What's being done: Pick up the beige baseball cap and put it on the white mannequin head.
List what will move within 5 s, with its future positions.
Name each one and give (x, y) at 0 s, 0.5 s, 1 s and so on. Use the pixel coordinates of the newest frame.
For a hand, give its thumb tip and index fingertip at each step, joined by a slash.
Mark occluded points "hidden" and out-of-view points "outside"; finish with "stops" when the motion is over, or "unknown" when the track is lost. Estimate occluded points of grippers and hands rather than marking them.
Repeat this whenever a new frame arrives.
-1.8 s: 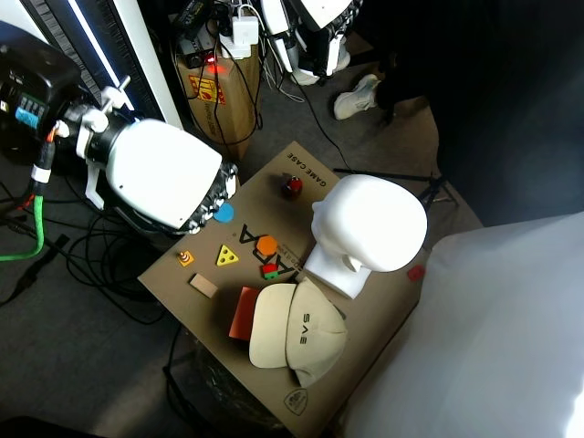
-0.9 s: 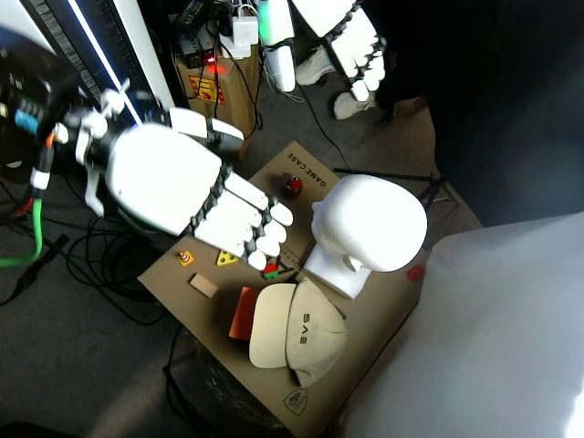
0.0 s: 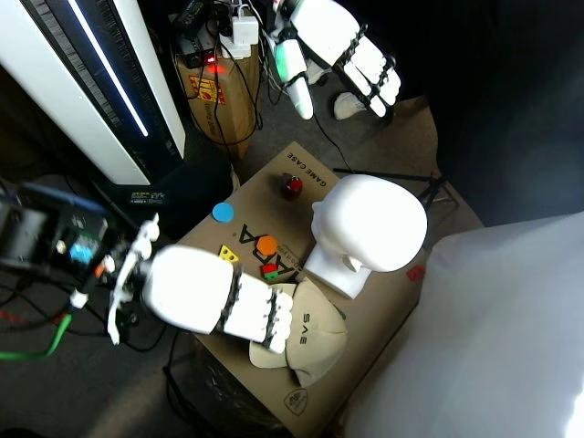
beige baseball cap: (299, 330) (299, 330) (299, 330) (299, 330) (299, 330) (299, 330) (301, 330) (302, 330) (300, 330) (301, 333) (323, 355)
left robot hand: (249, 292)/(291, 301) (254, 308)/(290, 310) (266, 319)/(300, 321) (271, 326)/(303, 329) (275, 326)/(306, 328) (280, 325)/(311, 327) (284, 324)/(315, 327) (285, 325)/(316, 329) (286, 326)/(310, 330) (297, 329)/(314, 332) (330, 338)/(352, 342)
right robot hand: (308, 119)/(381, 116) (318, 130)/(386, 129) (318, 124)/(386, 125) (324, 126)/(392, 124) (324, 128)/(390, 127) (323, 129)/(389, 129) (323, 128)/(389, 129) (323, 126)/(390, 128) (324, 125)/(391, 126) stops

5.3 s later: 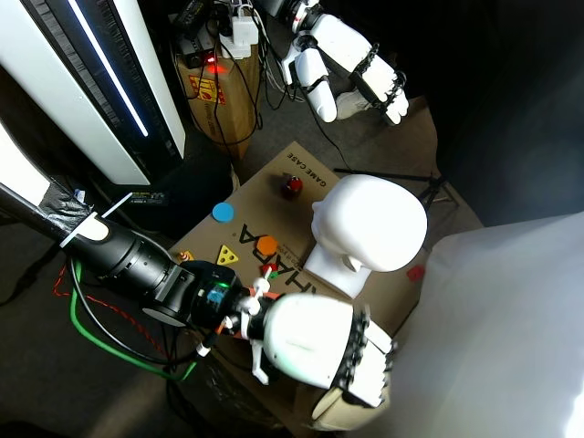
beige baseball cap: (348, 379) (429, 351) (480, 286) (478, 235) (445, 219) (416, 213) (397, 217) (387, 216) (376, 214) (369, 215) (363, 217)
left robot hand: (358, 348)/(381, 352) (417, 285)/(443, 286) (447, 218)/(473, 209) (435, 181)/(459, 165) (394, 172)/(415, 154) (362, 172)/(380, 155) (345, 181)/(362, 167) (329, 183)/(346, 169) (313, 185)/(330, 171) (305, 190)/(323, 176) (297, 195)/(316, 181)
right robot hand: (329, 120)/(397, 123) (328, 118)/(396, 120) (320, 117)/(389, 116) (313, 113)/(380, 112) (309, 106)/(379, 108) (306, 104)/(375, 106) (305, 105)/(370, 106) (308, 104)/(372, 105) stops

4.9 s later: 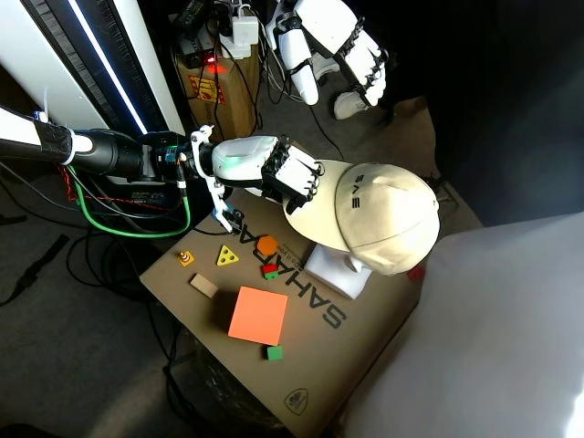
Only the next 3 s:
beige baseball cap: (364, 216) (357, 219) stops
left robot hand: (299, 194)/(318, 180) (290, 199)/(308, 185) (287, 203)/(308, 194) (278, 199)/(313, 194) (266, 193)/(299, 196) (267, 194)/(295, 218) (259, 199)/(274, 212)
right robot hand: (312, 104)/(373, 105) (313, 108)/(374, 109) (308, 118)/(370, 122) (306, 121)/(367, 128) (310, 123)/(376, 130) (343, 113)/(411, 115) (341, 99)/(395, 106)

